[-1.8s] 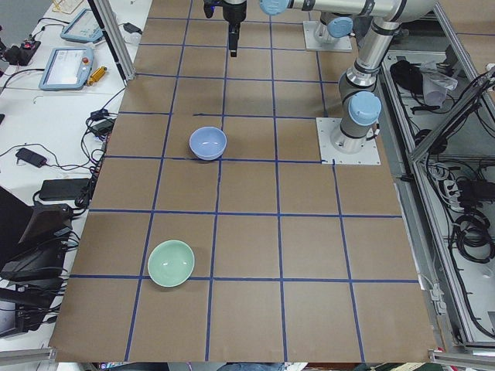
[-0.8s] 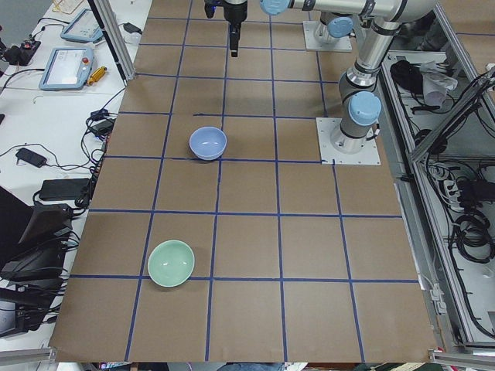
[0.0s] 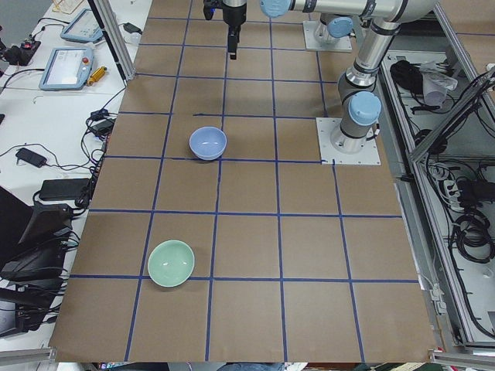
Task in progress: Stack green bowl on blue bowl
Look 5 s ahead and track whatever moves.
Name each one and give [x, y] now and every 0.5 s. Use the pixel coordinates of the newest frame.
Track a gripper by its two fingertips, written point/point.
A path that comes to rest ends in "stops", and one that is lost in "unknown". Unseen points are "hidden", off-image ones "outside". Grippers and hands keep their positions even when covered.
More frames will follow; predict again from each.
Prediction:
black two-finger gripper: [233, 59]/[235, 45] [227, 88]/[235, 73] [222, 118]/[236, 101] [215, 163]/[237, 146] [204, 213]/[233, 197] [191, 241]/[224, 227] [186, 253]/[220, 243] [182, 264]/[217, 259] [181, 266]/[216, 262] [180, 267]/[214, 263] [183, 266]/[209, 263]

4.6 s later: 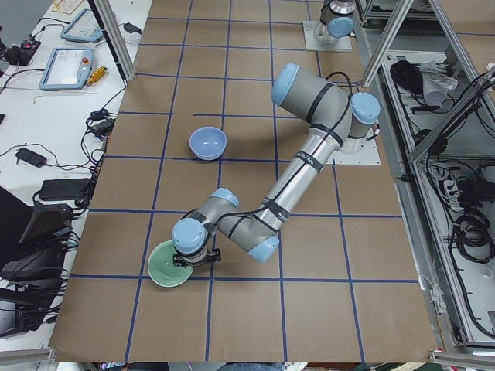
green bowl: [171, 264] [172, 264] [173, 265] [173, 265] [172, 265] [171, 265] [170, 261] [167, 253] [165, 244] [177, 209] [191, 173]
black two-finger gripper: [180, 267]/[214, 264] [184, 266]/[208, 263] [188, 264]/[201, 263] [191, 264]/[196, 263] [190, 264]/[196, 263] [190, 264]/[195, 263] [189, 260]/[194, 259] [187, 252]/[192, 251] [185, 243]/[190, 243] [197, 209]/[202, 210] [209, 173]/[214, 174]

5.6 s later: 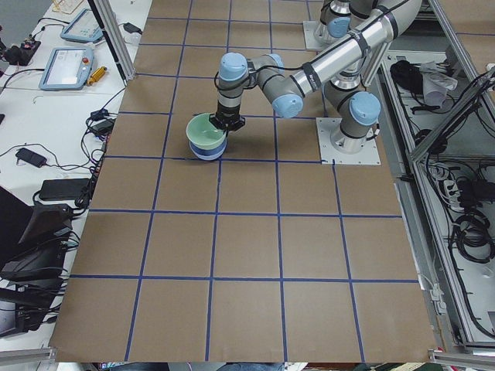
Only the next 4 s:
black two-finger gripper: [224, 133]/[227, 134] [220, 132]/[231, 133] [216, 131]/[235, 133] [214, 127]/[238, 128] [215, 111]/[238, 108] [217, 95]/[238, 88] [222, 80]/[239, 70] [233, 67]/[240, 55] [241, 57]/[241, 43]

